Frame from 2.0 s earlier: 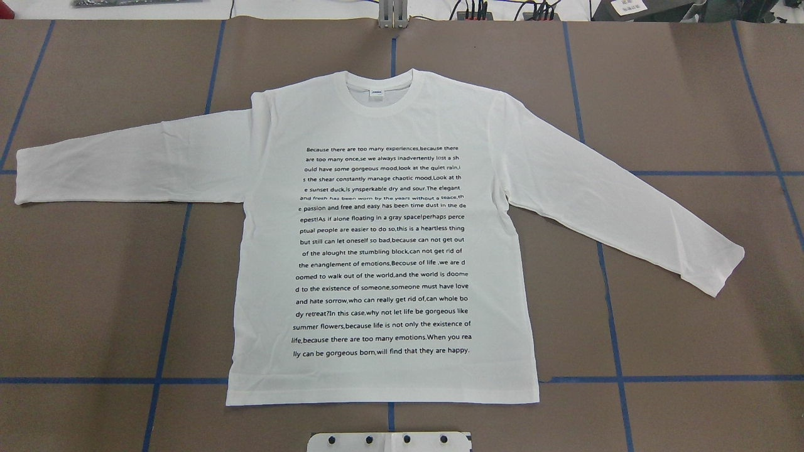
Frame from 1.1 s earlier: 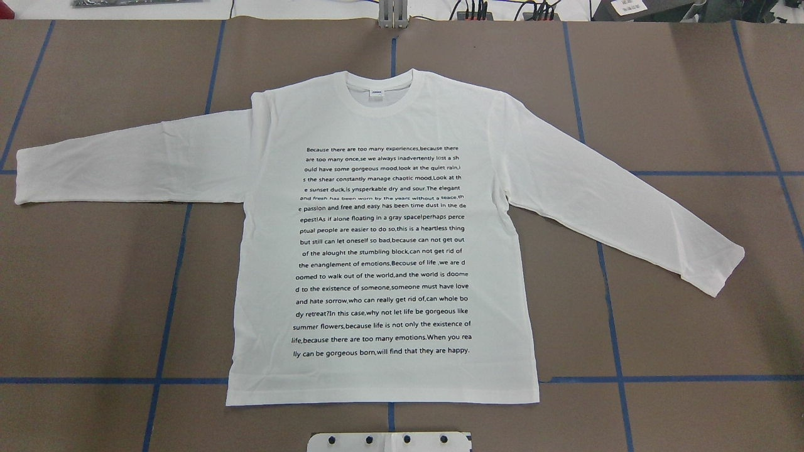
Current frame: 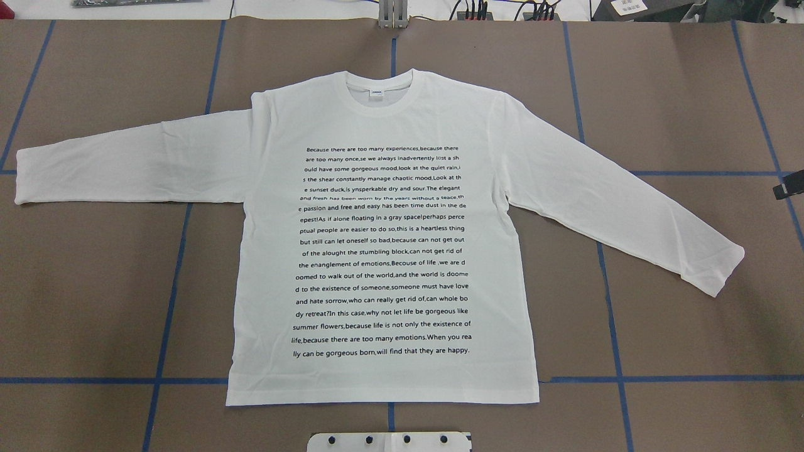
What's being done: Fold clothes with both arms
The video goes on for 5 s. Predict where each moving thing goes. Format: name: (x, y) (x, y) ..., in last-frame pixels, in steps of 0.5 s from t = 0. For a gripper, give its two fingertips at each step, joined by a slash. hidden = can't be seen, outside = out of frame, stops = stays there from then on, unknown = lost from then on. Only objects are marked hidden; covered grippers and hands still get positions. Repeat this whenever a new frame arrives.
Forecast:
white long-sleeved shirt with black text: (379, 234) (379, 234) (379, 234) (379, 234) (379, 233) (379, 233) (379, 233) (379, 232) (375, 231) (369, 230) (362, 229)
robot's right gripper: (777, 194)/outside (722, 228)/(768, 228) (719, 241)/(758, 243) (716, 241)/(750, 243) (717, 244)/(750, 246) (720, 247)/(748, 248) (727, 248)/(730, 248) (715, 223)/(716, 223) (676, 156)/(677, 157) (585, 96)/(587, 96) (470, 53)/(471, 53)

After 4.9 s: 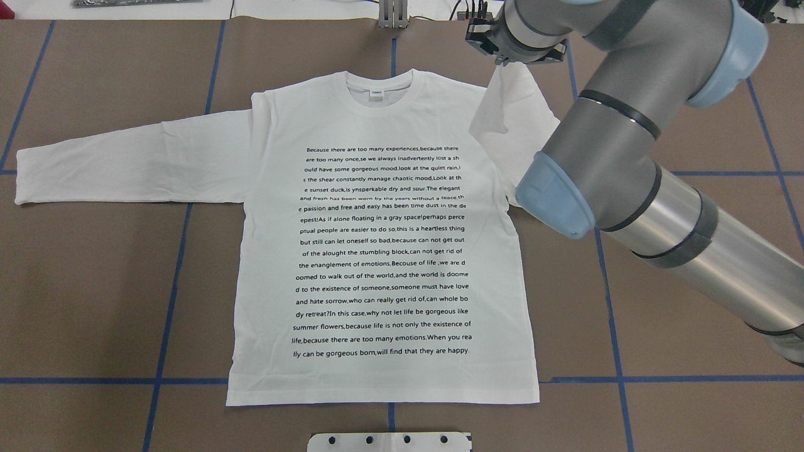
robot's left gripper: outside outside outside outside outside outside outside outside outside outside outside/(21, 198)
robot's right gripper: (497, 59)/(498, 59) (397, 42)/(399, 42) (325, 73)/(326, 73) (293, 115)/(294, 115) (274, 133)/(275, 133) (233, 131)/(266, 135) (265, 119)/(316, 127) (393, 96)/(443, 94) (558, 122)/(607, 109) (623, 141)/(671, 129) (628, 143)/(675, 131)

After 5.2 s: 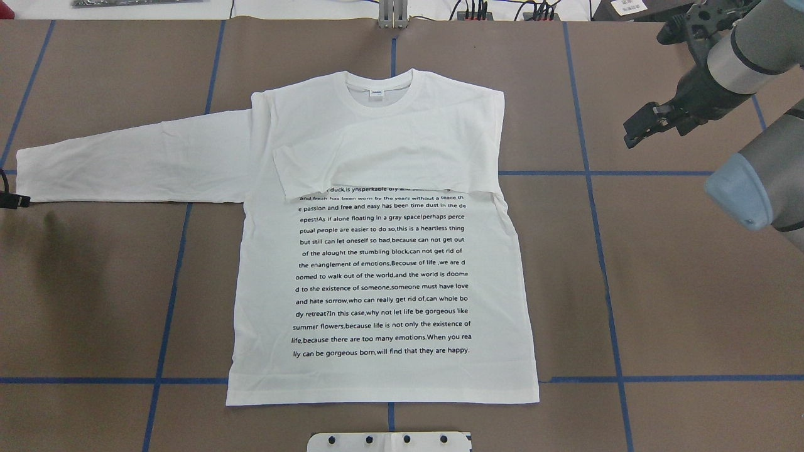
white long-sleeved shirt with black text: (353, 235) (353, 235) (353, 235) (354, 235) (357, 235) (363, 236) (371, 239) (377, 242) (382, 245) stops
robot's left gripper: outside/(27, 202) (10, 196)/(39, 204) (15, 198)/(39, 206) (34, 192)/(42, 195) (62, 171)/(63, 172) (116, 143)/(116, 143) (230, 119)/(231, 119) (332, 108)/(333, 107) (404, 137)/(405, 136) (440, 191)/(441, 191) (459, 204)/(460, 203)

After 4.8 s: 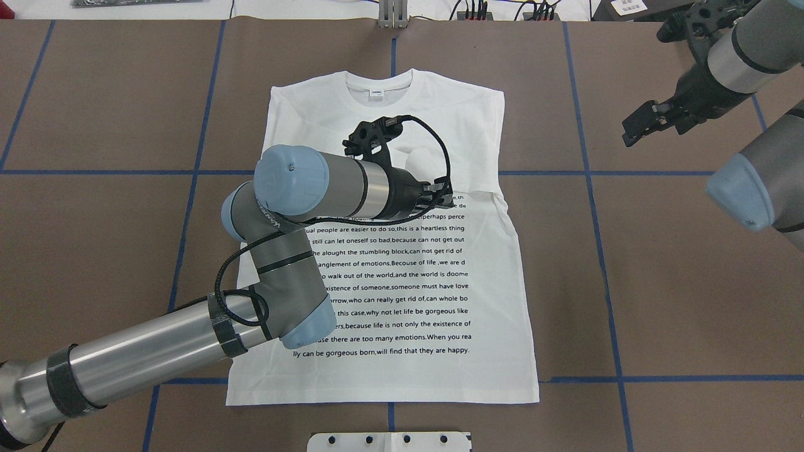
robot's left gripper: (449, 201)/(450, 201) (450, 207)/(469, 202) (385, 197)/(425, 189) (303, 175)/(345, 176) (240, 157)/(280, 166) stops
robot's right gripper: (626, 141)/(674, 130) (626, 141)/(674, 130) (588, 138)/(637, 130) (495, 148)/(545, 144) (428, 161)/(476, 158) (408, 178)/(452, 174) (411, 188)/(454, 181) (405, 178)/(447, 170) (411, 178)/(453, 169) (422, 181)/(462, 171) (458, 185)/(498, 168)

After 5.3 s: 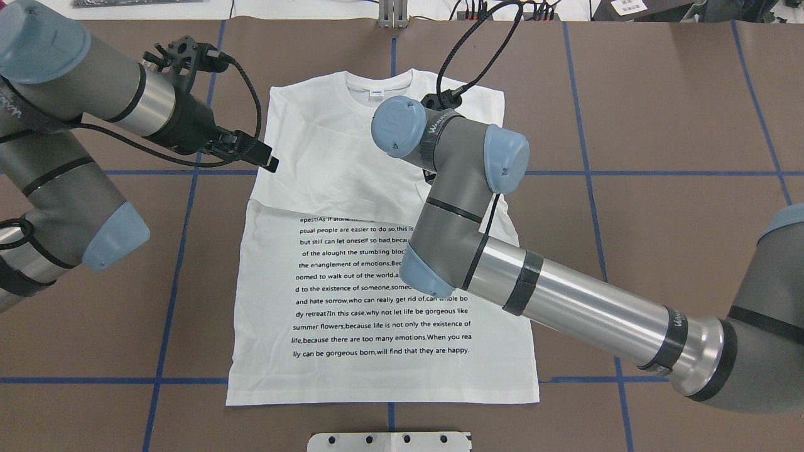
robot's left gripper: (236, 157)/(275, 166) (236, 158)/(276, 167) (237, 159)/(276, 168) (237, 158)/(276, 168) (237, 158)/(276, 168) (237, 158)/(276, 168) (236, 158)/(276, 167) (212, 171)/(252, 179) (180, 230)/(224, 236) (210, 314)/(257, 314) (222, 357)/(264, 357)
robot's right gripper: (459, 180)/(500, 164) (436, 167)/(478, 162) (429, 166)/(471, 165) (438, 172)/(479, 170) (448, 180)/(488, 174) (468, 182)/(508, 169) (469, 172)/(511, 157) (479, 200)/(528, 195) (508, 272)/(560, 273) (506, 307)/(559, 308) (507, 308)/(559, 309)

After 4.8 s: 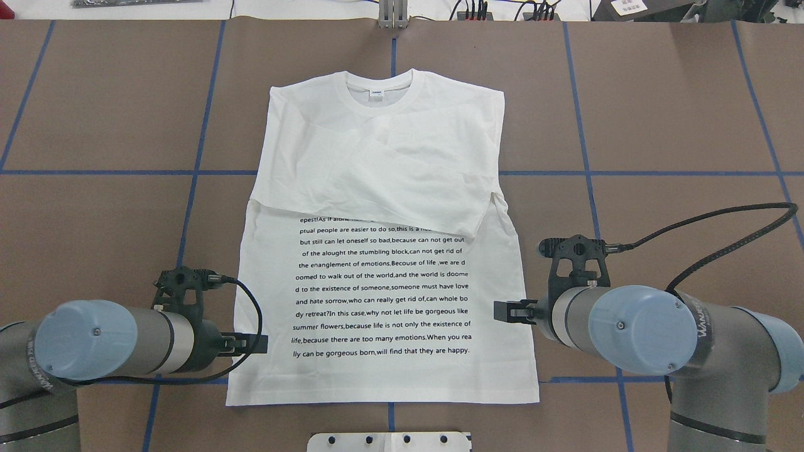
robot's left gripper: (219, 341)/(264, 341) (226, 366)/(260, 367) (225, 376)/(255, 378) (236, 381)/(245, 381) stops
robot's right gripper: (506, 308)/(559, 309) (507, 308)/(560, 309) (508, 308)/(561, 309) (508, 308)/(561, 309) (505, 317)/(557, 319) (504, 347)/(553, 349) (506, 363)/(548, 365) (505, 376)/(543, 377) (508, 380)/(540, 381) (510, 383)/(539, 384) (517, 383)/(522, 383)

